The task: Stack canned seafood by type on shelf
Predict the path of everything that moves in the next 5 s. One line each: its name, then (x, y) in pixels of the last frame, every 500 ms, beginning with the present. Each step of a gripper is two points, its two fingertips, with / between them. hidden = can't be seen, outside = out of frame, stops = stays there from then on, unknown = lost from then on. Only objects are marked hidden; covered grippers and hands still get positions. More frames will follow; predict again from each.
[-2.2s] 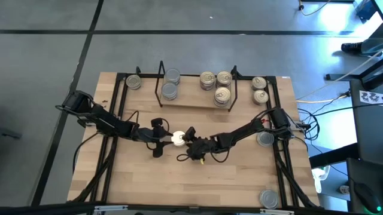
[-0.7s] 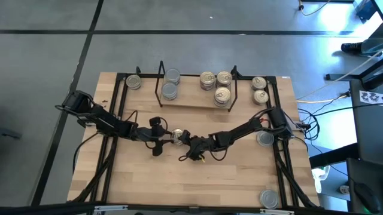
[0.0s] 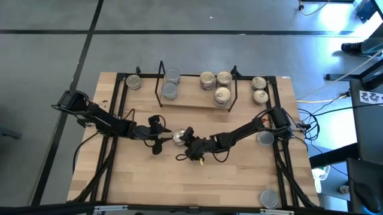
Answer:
gold pull-tab can: (180, 137) (193, 113) (202, 98) stops
robot's left gripper: (171, 133)/(172, 140) (165, 124)/(167, 130) stops
robot's right gripper: (182, 141)/(180, 136) (192, 115)/(191, 108) (202, 101)/(204, 94) (203, 100)/(205, 94) (201, 106)/(205, 94) (209, 113)/(212, 102) (235, 113)/(238, 108) (251, 103)/(255, 101) (259, 97)/(260, 96) stops

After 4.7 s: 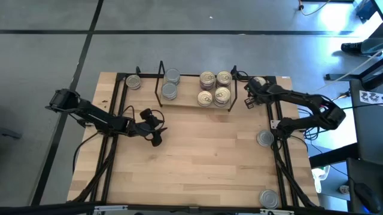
gold pull-tab can: (260, 97) (260, 97) (255, 101) (251, 104) (244, 109) (229, 120) (214, 132) (199, 137) (193, 141) stops
robot's left gripper: (165, 122)/(167, 128) (165, 122)/(167, 128) (165, 122)/(167, 128) (165, 122)/(167, 128) (165, 122)/(167, 128) (165, 122)/(168, 128) (167, 121)/(169, 127) (170, 124)/(172, 130) (182, 129)/(184, 135) (190, 138)/(190, 144) (189, 138)/(189, 145)
robot's right gripper: (259, 96)/(259, 96) (259, 98)/(259, 98) (258, 102)/(258, 102) (256, 108)/(256, 108) (250, 116)/(250, 116) (237, 127)/(238, 126) (217, 136)/(217, 136) (201, 142)/(201, 141) (197, 144)/(197, 143) (201, 142)/(201, 142) (201, 146)/(201, 145)

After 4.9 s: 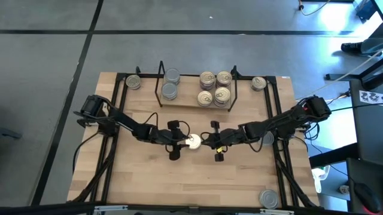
gold pull-tab can: (193, 142) (193, 141) (192, 141) (191, 141) (190, 140) (190, 140) (189, 140) (189, 140) (188, 140) (192, 134) (196, 125)
robot's left gripper: (189, 138)/(189, 145) (188, 138)/(188, 145) (186, 138)/(186, 144) (185, 137)/(185, 144) (184, 137)/(185, 144) (184, 138)/(184, 144) (184, 138)/(184, 145) (182, 138)/(183, 144) (183, 138)/(183, 144) (183, 137)/(183, 144) (175, 134)/(176, 141)
robot's right gripper: (201, 144)/(201, 144) (202, 152)/(200, 143) (201, 150)/(196, 141) (198, 147)/(194, 139) (198, 146)/(193, 139) (199, 146)/(193, 140) (197, 145)/(191, 140) (196, 144)/(191, 139) (192, 144)/(187, 139) (190, 142)/(187, 139) (195, 127)/(194, 122)

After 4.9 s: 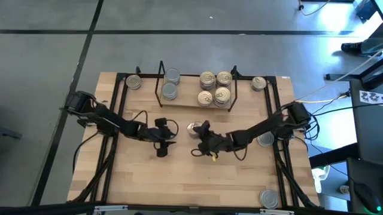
gold pull-tab can: (195, 130) (201, 107) (203, 97) (204, 95) stops
robot's right gripper: (194, 132)/(193, 127) (200, 105)/(201, 100) (204, 96)/(205, 90) (203, 95)/(205, 89) (202, 99)/(204, 89) (202, 99)/(205, 89) (201, 100)/(203, 89) (203, 102)/(204, 90) (203, 103)/(205, 91) (199, 106)/(200, 94) (196, 138)/(197, 126)

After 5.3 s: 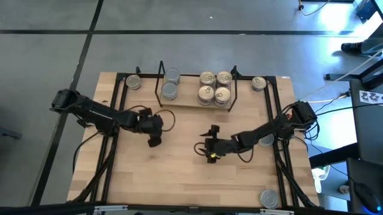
robot's left gripper: (159, 125)/(161, 131) (138, 108)/(143, 112) (160, 119)/(162, 125) (187, 118)/(187, 124) (195, 111)/(196, 117) (195, 107)/(196, 113) (197, 110)/(198, 116) (199, 107)/(201, 113) (200, 105)/(201, 112) (199, 108)/(199, 115) (166, 90)/(169, 97)
robot's right gripper: (198, 148)/(200, 136) (205, 150)/(208, 138) (206, 149)/(209, 137) stops

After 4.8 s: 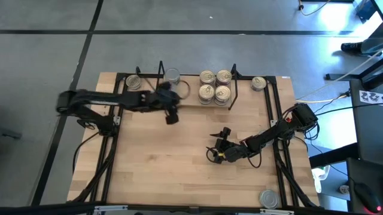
silver pull-tab can: (133, 82) (133, 82) (133, 82) (133, 82) (133, 82) (133, 82) (133, 83) (132, 87) (131, 93) hidden hidden
robot's left gripper: (182, 99)/(183, 106) (149, 82)/(154, 88) (135, 75)/(143, 80) (132, 80)/(141, 84) (131, 78)/(140, 82) (131, 74)/(138, 78) (133, 79)/(137, 83) (132, 85)/(135, 88) (129, 92)/(131, 96) (127, 96)/(130, 100) (128, 96)/(131, 100)

